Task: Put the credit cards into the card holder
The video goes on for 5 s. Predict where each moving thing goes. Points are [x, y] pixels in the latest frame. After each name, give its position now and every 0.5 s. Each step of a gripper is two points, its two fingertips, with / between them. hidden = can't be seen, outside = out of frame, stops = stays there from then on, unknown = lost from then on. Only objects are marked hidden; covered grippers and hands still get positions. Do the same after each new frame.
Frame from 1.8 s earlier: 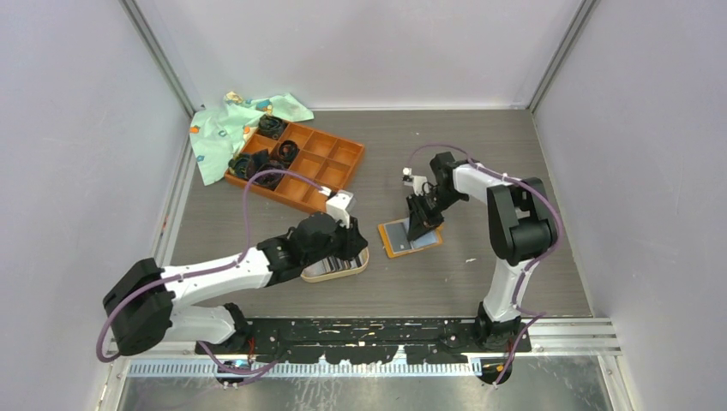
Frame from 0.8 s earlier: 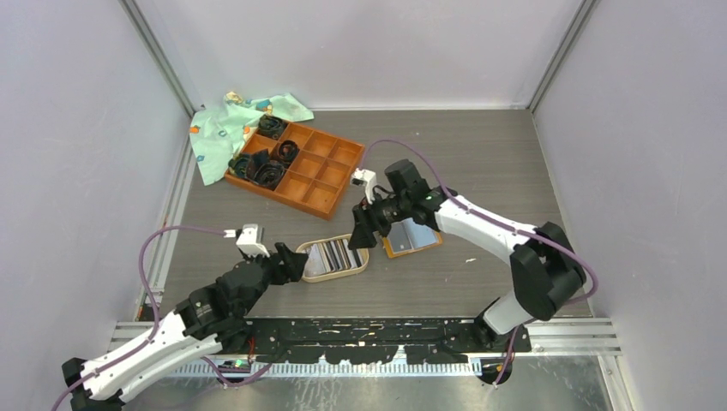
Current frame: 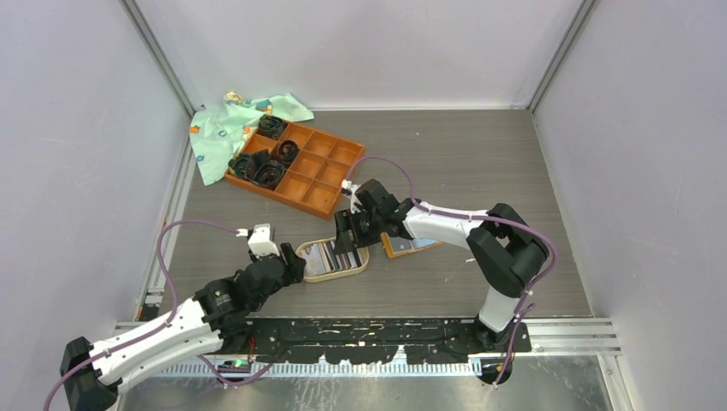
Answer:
black credit card: [354, 252] [354, 252] [354, 252] [354, 252] [354, 252] [354, 252] [354, 252] [358, 251] [359, 249] [361, 241] [364, 229]
robot's left gripper: [286, 262]/[304, 260] [292, 264]/[307, 262] [296, 264]/[310, 263] [297, 264]/[310, 263] [297, 265]/[310, 263] [298, 265]/[311, 264] [298, 265]/[311, 264] [299, 265]/[311, 264] [299, 265]/[311, 264] [301, 263]/[314, 263] [309, 254]/[328, 256]
robot's right gripper: [336, 252]/[353, 247] [332, 253]/[346, 250] [328, 255]/[339, 254] [323, 260]/[335, 260] [328, 257]/[337, 258] [334, 251]/[344, 252] [339, 247]/[349, 248] [346, 245]/[355, 245] [353, 243]/[354, 243] [361, 231]/[361, 231] [363, 223]/[364, 223]

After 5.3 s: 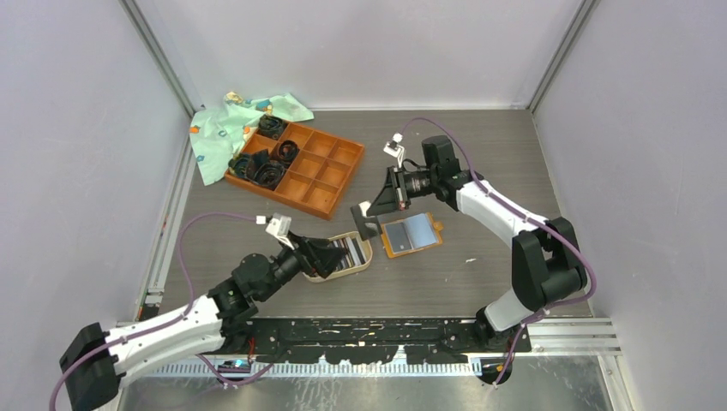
black credit card: [366, 221] [371, 219] [376, 217] [384, 226] [389, 228] [390, 228] [405, 225] [417, 224] [417, 229] stops
robot's left gripper: [330, 241]/[347, 249] [360, 221]/[369, 224] [374, 222]/[374, 222] [384, 233]/[385, 233] [387, 234]/[387, 234] [388, 234]/[389, 235] [380, 231]/[387, 238] [395, 244]/[401, 248] [395, 242]/[398, 243] [391, 244]/[394, 245] [390, 245]/[393, 246]
robot's right gripper: [368, 213]/[368, 213] [370, 209]/[370, 209] [376, 212]/[377, 210] [391, 224]/[391, 220] [391, 225]/[391, 222] [393, 220]/[393, 220] [414, 214]/[414, 214] [420, 218]/[420, 218] [420, 222]/[420, 222] stops

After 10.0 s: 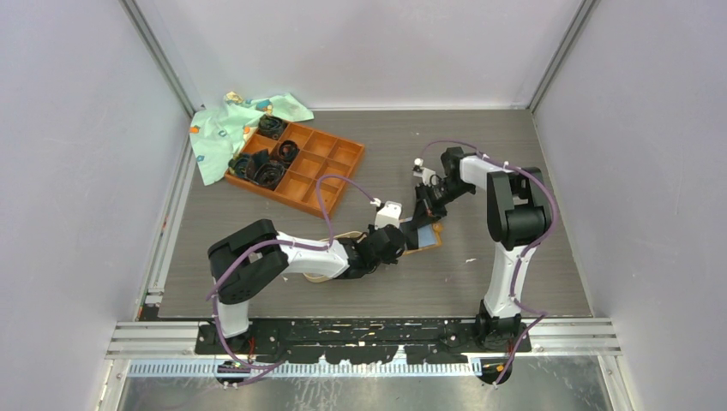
robot's left gripper: [393, 245]/[395, 246] [393, 245]/[395, 246] [393, 245]/[395, 246] [385, 241]/[395, 243] [380, 237]/[391, 238] stops

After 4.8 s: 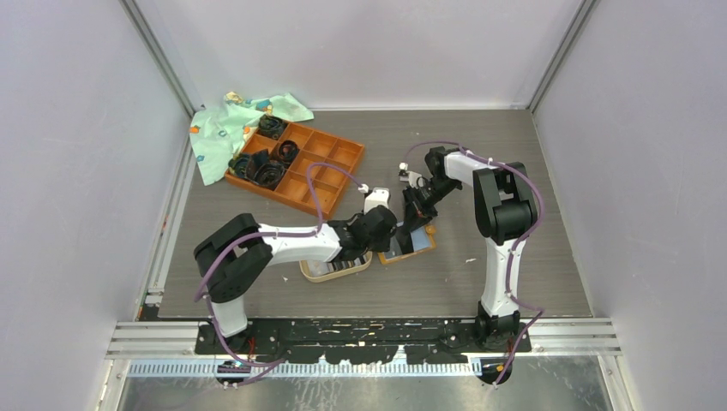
oval beige tray of cards: [335, 258] [335, 258] [324, 260] [307, 261] stops
robot's left gripper: [379, 237]/[388, 239] [379, 240]/[391, 240] [369, 243]/[381, 242] [354, 250]/[367, 250] [363, 245]/[371, 245] [365, 243]/[373, 244] [360, 251]/[369, 253] [391, 254]/[399, 257] [418, 248]/[423, 250] [412, 246]/[418, 247] [409, 243]/[415, 245]

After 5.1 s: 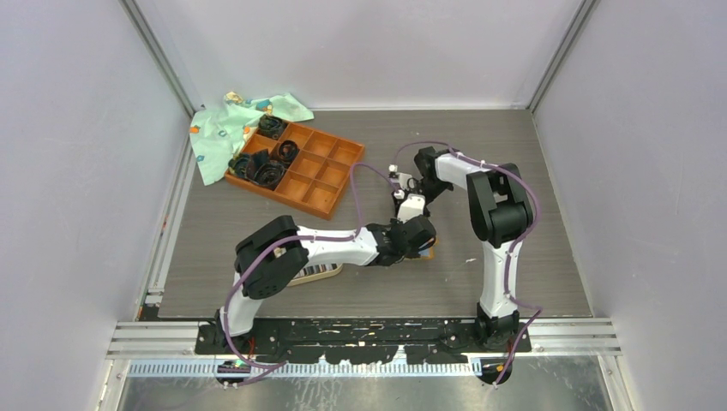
robot's left gripper: [407, 242]/[414, 243] [403, 242]/[409, 243] [403, 242]/[410, 245] [389, 228]/[397, 230] [382, 219]/[388, 220] [366, 225]/[373, 225] [372, 228]/[378, 228] [377, 238]/[383, 239] [381, 246]/[387, 247] stops

